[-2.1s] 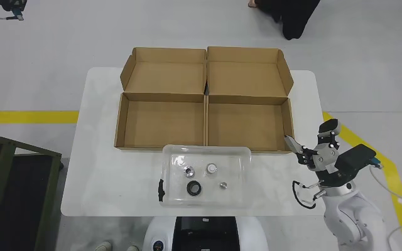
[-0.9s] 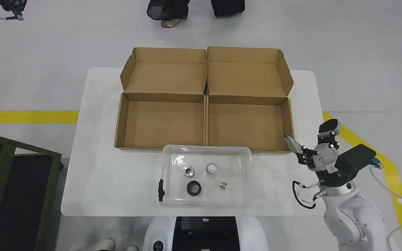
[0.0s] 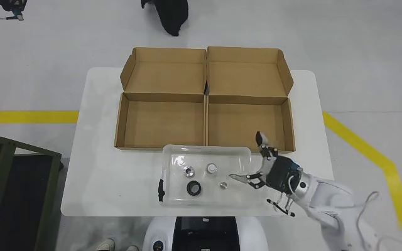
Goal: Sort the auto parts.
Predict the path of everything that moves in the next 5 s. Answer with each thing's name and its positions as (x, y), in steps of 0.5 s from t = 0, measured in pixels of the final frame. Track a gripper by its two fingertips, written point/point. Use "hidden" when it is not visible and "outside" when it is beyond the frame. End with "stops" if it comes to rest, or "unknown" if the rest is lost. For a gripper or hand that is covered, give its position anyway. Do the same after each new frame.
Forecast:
white plastic bottle: (212, 169) (212, 169) (212, 169) (212, 169) (212, 169) (211, 166) (217, 149) (251, 121) (274, 110) (248, 120) (228, 121)
robot's right gripper: (229, 178)/(252, 134) (211, 192)/(224, 146) (208, 190)/(217, 152) (209, 185)/(216, 156) (205, 178)/(208, 163) (204, 173)/(207, 159) (209, 155)/(215, 141) (253, 121)/(255, 111) (283, 108)/(281, 101) (240, 125)/(246, 114) (221, 123)/(230, 113)

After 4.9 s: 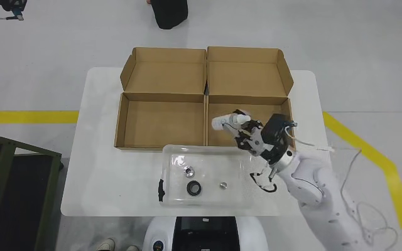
robot's right gripper: (223, 124)/(232, 114) (217, 121)/(226, 112) (216, 120)/(224, 111) (214, 126)/(226, 114) (211, 128)/(238, 98) (209, 161)/(232, 118) (219, 203)/(225, 156) (224, 207)/(228, 163) (221, 201)/(223, 168) (221, 194)/(222, 173) (221, 187)/(221, 180)

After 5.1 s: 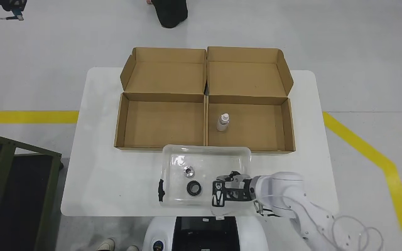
small silver-capped vial: hidden (211, 170) (214, 150) (234, 125) (243, 120) (246, 120) (244, 122) hidden hidden hidden hidden
robot's right gripper: (219, 187)/(220, 180) (206, 175)/(208, 167) (213, 153)/(216, 144) (233, 126)/(237, 119) (242, 121)/(247, 114) (245, 122)/(250, 117) (242, 122)/(246, 117) (238, 127)/(241, 122) (235, 133)/(243, 120) (232, 129)/(243, 112) (215, 158)/(226, 130)

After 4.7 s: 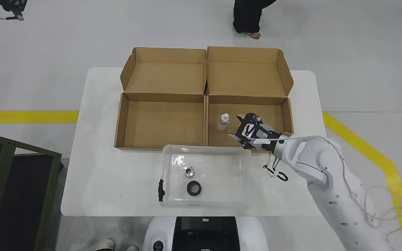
black cylindrical part: (194, 188) (194, 188) (194, 188) (194, 188) (194, 189) (194, 189) (192, 187) (191, 181) (191, 176) stops
robot's right gripper: (227, 136)/(238, 117) (210, 178)/(218, 144) (205, 194)/(209, 164) (204, 201)/(205, 173) (199, 205)/(198, 176) (192, 201)/(190, 179) (190, 198)/(189, 179) (188, 192)/(189, 171) (185, 188)/(189, 166) stops

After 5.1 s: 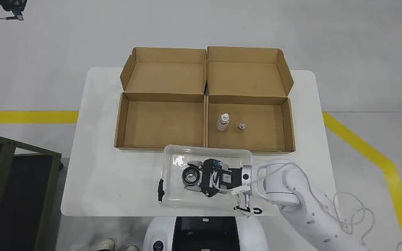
black cylindrical part: (191, 176) (191, 176) (191, 175) (191, 174) (192, 174) (191, 166) (189, 137) (185, 124) (185, 125) stops
robot's right gripper: (185, 188)/(189, 166) (185, 188)/(189, 166) (185, 188)/(189, 166) (185, 188)/(189, 166) (185, 186)/(189, 164) (184, 177)/(190, 154) (181, 147)/(191, 126) (176, 131)/(188, 113) (173, 137)/(184, 121) (177, 130)/(188, 116) (177, 135)/(186, 121)

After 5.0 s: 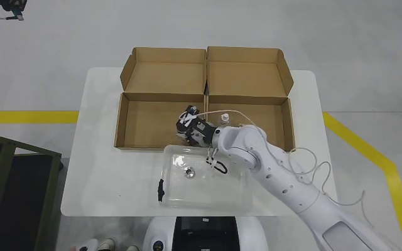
robot's right gripper: (177, 135)/(186, 121) (176, 135)/(185, 120) (177, 136)/(185, 121) (172, 138)/(186, 113) (153, 157)/(171, 112) (164, 196)/(174, 144) (178, 203)/(186, 156) (186, 197)/(193, 159) (183, 183)/(187, 163) (183, 177)/(185, 165) (167, 179)/(171, 164)

